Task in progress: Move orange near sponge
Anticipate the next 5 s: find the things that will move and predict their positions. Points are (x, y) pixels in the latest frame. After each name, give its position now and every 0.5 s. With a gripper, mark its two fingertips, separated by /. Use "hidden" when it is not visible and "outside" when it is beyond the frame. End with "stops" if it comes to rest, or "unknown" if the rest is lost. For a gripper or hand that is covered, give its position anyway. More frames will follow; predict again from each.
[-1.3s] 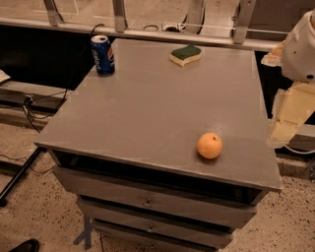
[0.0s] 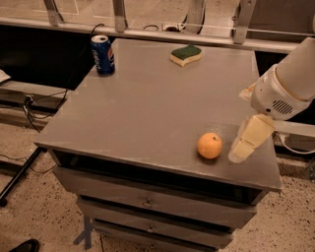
orange: (210, 146) (210, 146) (210, 146) (211, 141) (216, 131) (218, 118) (220, 105) (209, 75) (204, 53) (204, 52) (203, 55)
robot gripper: (235, 158)/(241, 95) (217, 162)/(229, 104) (204, 162)/(217, 112) (199, 152)/(207, 124) (204, 141)/(209, 122) (206, 128)/(211, 109) (208, 116)/(214, 95) (197, 84)/(204, 66) (192, 60)/(202, 44) (193, 57)/(200, 46) (193, 59)/(199, 49)

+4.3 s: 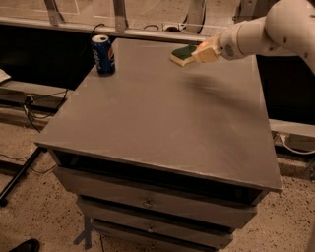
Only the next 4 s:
orange: (205, 51) (204, 54) (200, 57) (196, 59) (193, 61) stops
robot gripper: (193, 56)/(201, 45) (193, 58)/(200, 48) (190, 60)/(197, 51) (186, 62)/(193, 52) (183, 64)/(191, 53) (178, 67)/(198, 45) (186, 69)/(215, 40) (206, 73)/(240, 37) (236, 81)/(271, 37)

